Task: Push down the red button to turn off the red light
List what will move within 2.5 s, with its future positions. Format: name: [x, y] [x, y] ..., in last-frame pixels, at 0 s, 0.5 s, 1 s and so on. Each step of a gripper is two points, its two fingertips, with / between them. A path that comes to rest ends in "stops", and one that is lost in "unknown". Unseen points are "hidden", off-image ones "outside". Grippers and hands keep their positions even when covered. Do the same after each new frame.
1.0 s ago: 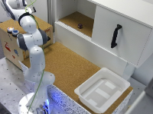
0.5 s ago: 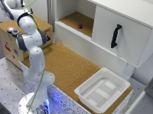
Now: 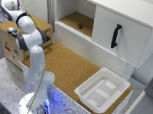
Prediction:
gripper: [16, 20]/[7, 21] [11, 21]/[5, 22] [9, 23]/[7, 23] [10, 25]/[10, 25] [10, 25]/[10, 25] [13, 17]/[12, 17]

